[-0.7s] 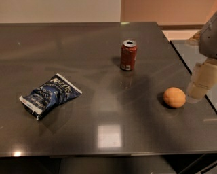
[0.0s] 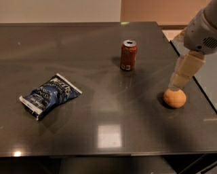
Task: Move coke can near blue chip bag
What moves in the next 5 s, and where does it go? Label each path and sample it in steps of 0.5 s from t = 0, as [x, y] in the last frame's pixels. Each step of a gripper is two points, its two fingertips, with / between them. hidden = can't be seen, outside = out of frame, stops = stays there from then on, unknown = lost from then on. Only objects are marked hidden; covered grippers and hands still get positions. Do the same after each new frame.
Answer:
red coke can: [129, 55] [129, 55] [129, 55] [129, 55] [129, 55] [129, 55] [129, 55] [127, 55] [124, 55] [116, 60] [106, 70]
robot gripper with beige fingers: [173, 88]/[175, 39] [159, 78]/[164, 37] [144, 68]/[153, 34] [136, 65]/[149, 34] [132, 63]/[146, 34] [128, 62]/[143, 36] [125, 61]/[139, 39] [125, 56]/[131, 47] [122, 55]/[128, 47] [115, 62]/[120, 51] [106, 72]/[110, 60]

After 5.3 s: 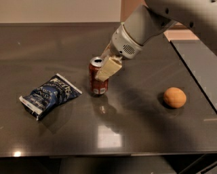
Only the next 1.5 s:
red coke can: [99, 76] [90, 83] [85, 88] [81, 88]
robot gripper with beige fingers: [99, 78]/[102, 66] [90, 86]/[92, 72] [86, 91]/[87, 77] [82, 92]/[83, 77]

